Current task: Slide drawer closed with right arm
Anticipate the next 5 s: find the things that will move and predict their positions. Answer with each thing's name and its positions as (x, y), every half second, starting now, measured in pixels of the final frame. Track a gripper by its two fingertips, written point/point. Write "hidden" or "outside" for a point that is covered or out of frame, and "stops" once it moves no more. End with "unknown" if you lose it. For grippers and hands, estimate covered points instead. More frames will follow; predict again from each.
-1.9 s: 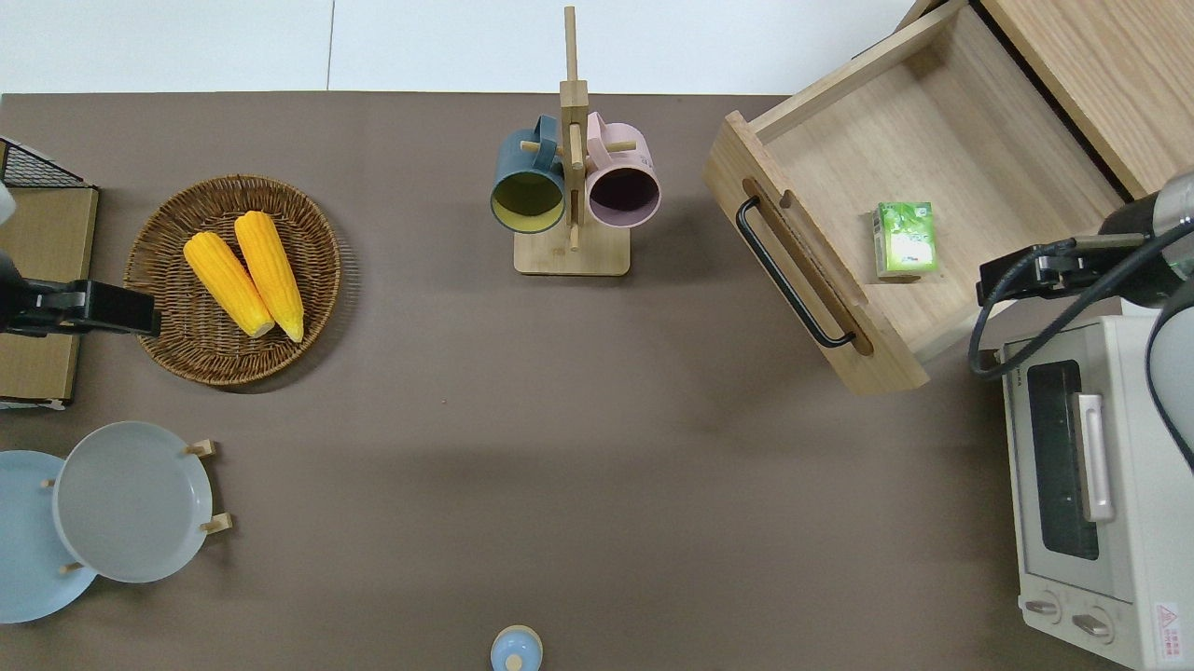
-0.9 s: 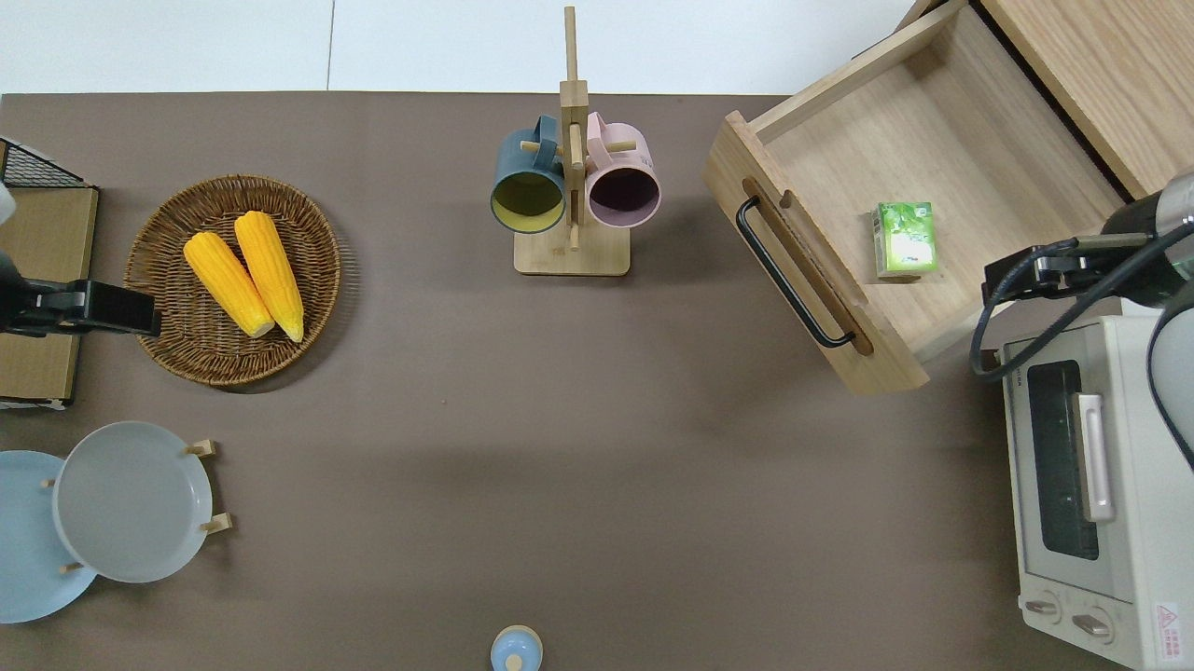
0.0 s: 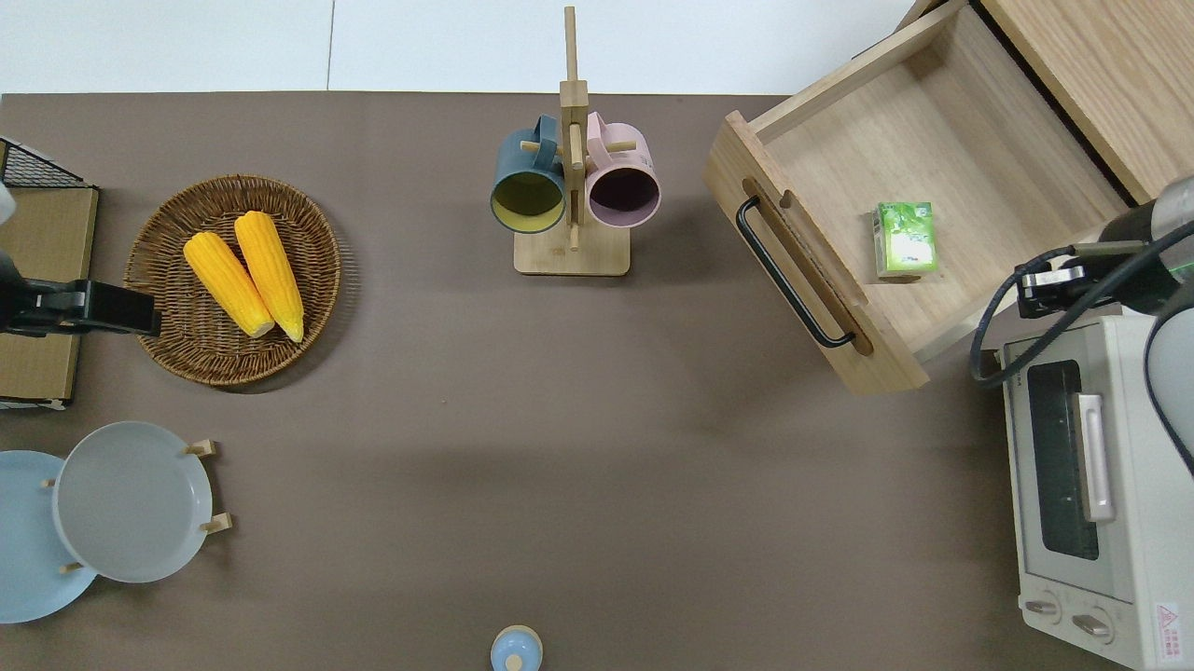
wooden drawer with black handle: (914, 198) (914, 198) (914, 198) (914, 198) (914, 198) (914, 198) (914, 198) (914, 198) (914, 198) (919, 194) (946, 177)
right gripper: (1022, 281)/(1022, 304) (1047, 297)/(1047, 320) (1028, 308)/(1028, 331) (999, 317)/(999, 340) (870, 299)/(876, 320) (750, 281)/(761, 301) (750, 273)/(762, 292) (754, 264)/(767, 283) (776, 254)/(789, 273) (799, 243)/(812, 261) (828, 226)/(841, 244)

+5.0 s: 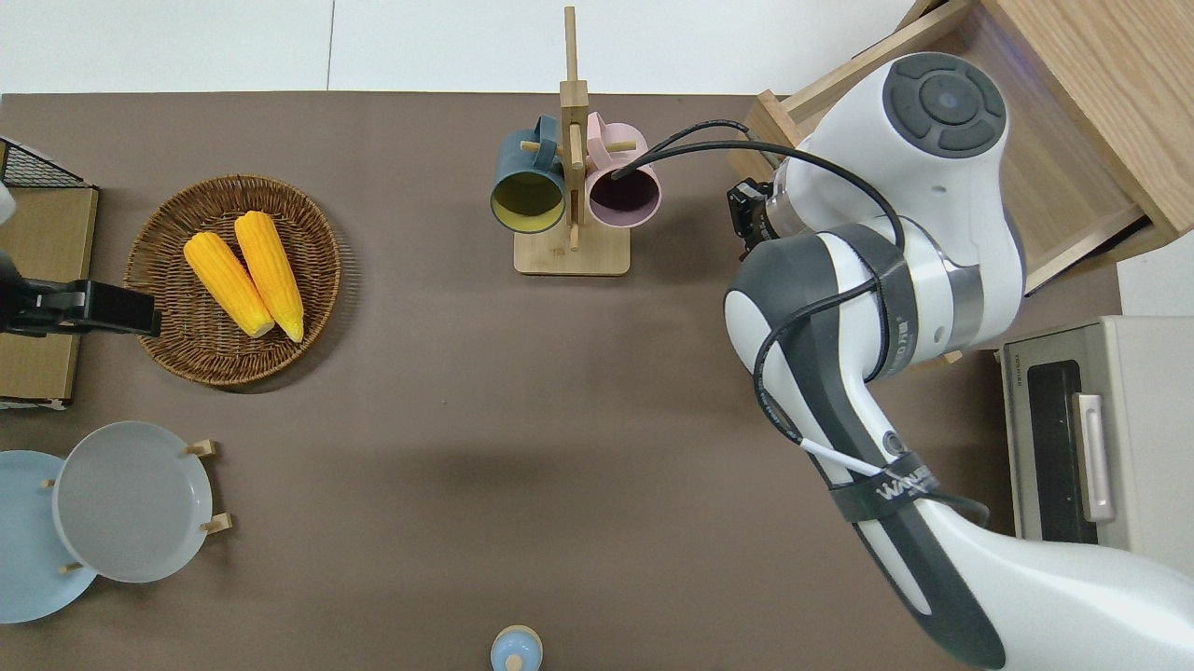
wooden drawer with black handle: (946, 177) (980, 156) (1014, 135) (1043, 117) (1079, 94) (1107, 76) (1127, 63) stops
right gripper: (828, 226)/(841, 244) (864, 208)/(877, 226) (900, 190)/(913, 208) (931, 176)/(944, 194) (971, 158)/(985, 177) (1006, 146)/(1019, 164) (1030, 138)/(1043, 157) (1029, 138)/(1042, 157) (1020, 145)/(1033, 163) (967, 173)/(980, 192) (966, 208)/(977, 228)

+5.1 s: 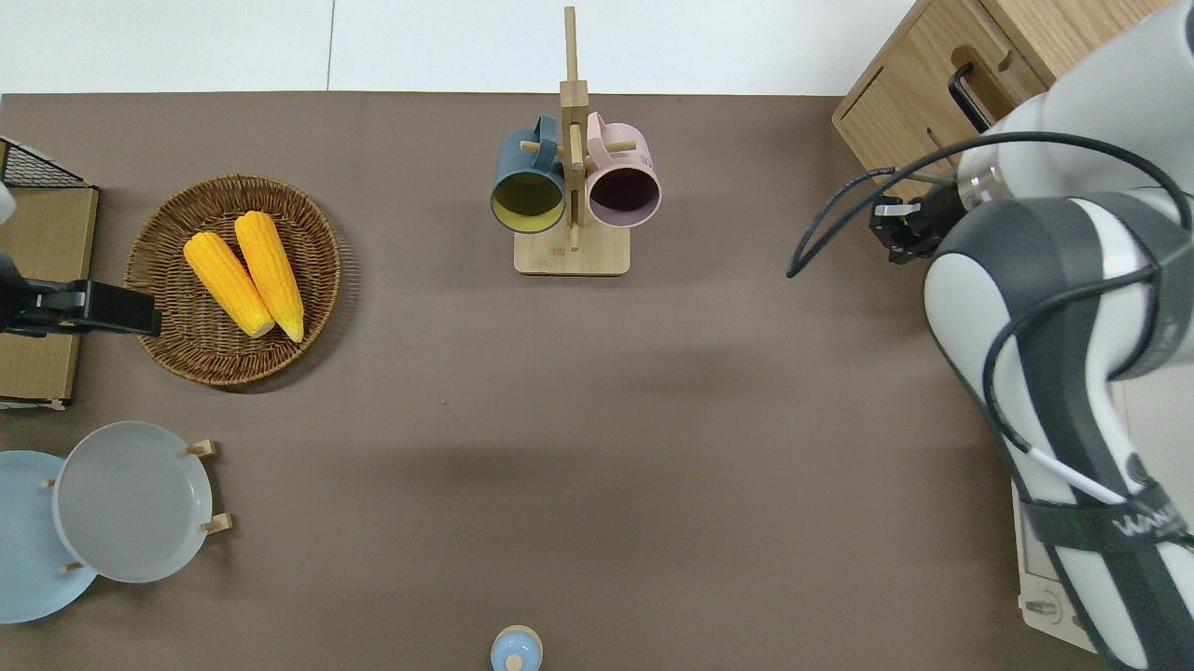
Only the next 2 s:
right gripper: (966, 213)/(978, 233) (1041, 253)/(1048, 275) (1037, 278)/(1041, 300) (1013, 299)/(1016, 322) (989, 321)/(991, 343)

